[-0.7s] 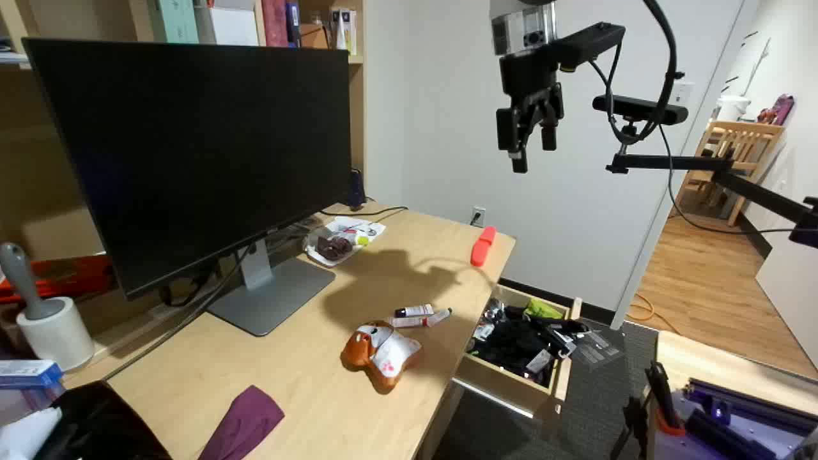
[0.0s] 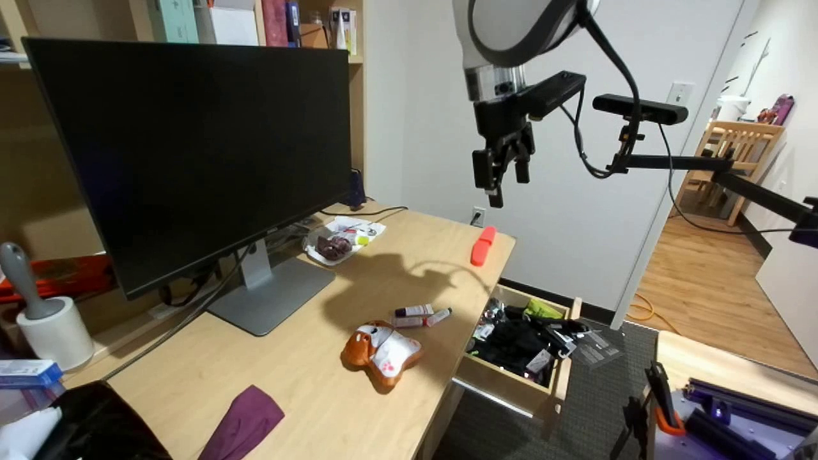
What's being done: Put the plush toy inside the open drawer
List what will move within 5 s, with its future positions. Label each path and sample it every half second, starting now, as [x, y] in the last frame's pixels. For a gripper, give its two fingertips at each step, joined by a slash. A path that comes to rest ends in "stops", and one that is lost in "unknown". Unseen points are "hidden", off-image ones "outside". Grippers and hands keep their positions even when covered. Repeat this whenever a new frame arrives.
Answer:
brown and white plush toy: [381, 355] [381, 355] [381, 355] [381, 355] [381, 355] [381, 355] [381, 355] [381, 355] [382, 354] [392, 341] [402, 328]
gripper: [524, 182]/[499, 204] [504, 238]/[486, 264] [507, 266]/[494, 295] [491, 272]/[479, 302] [432, 305]/[425, 345] [419, 324]/[400, 362] [424, 326]/[404, 365] [414, 323]/[389, 358] [396, 328]/[369, 362] [386, 338]/[367, 361] [384, 339]/[377, 346]

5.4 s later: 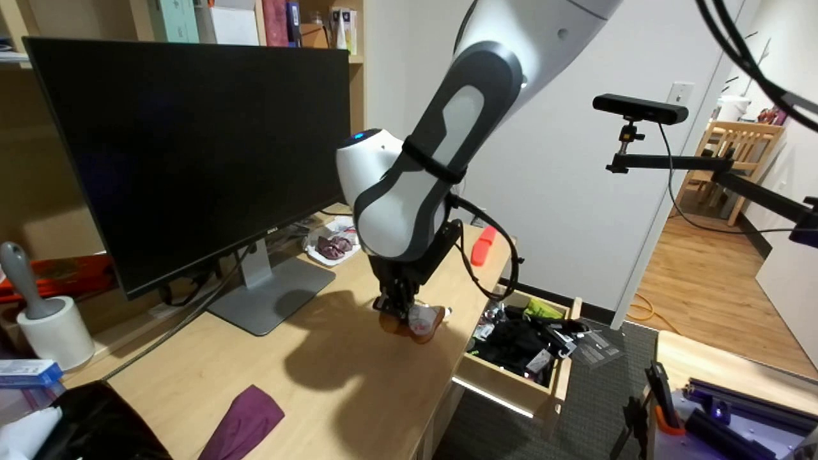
brown and white plush toy: [410, 318] [465, 298] [519, 277] [515, 292] [519, 305] [528, 319] [527, 326] [518, 335] [504, 348] stops
gripper: [411, 317]/[408, 322] [477, 278]/[474, 281] [517, 276]/[515, 279] [514, 288]/[512, 291] [514, 307]/[512, 310] [529, 319]/[527, 322] [531, 315]/[522, 326] [528, 312]/[512, 333] [521, 311]/[505, 334] [505, 306]/[491, 331] [481, 315]/[467, 344]

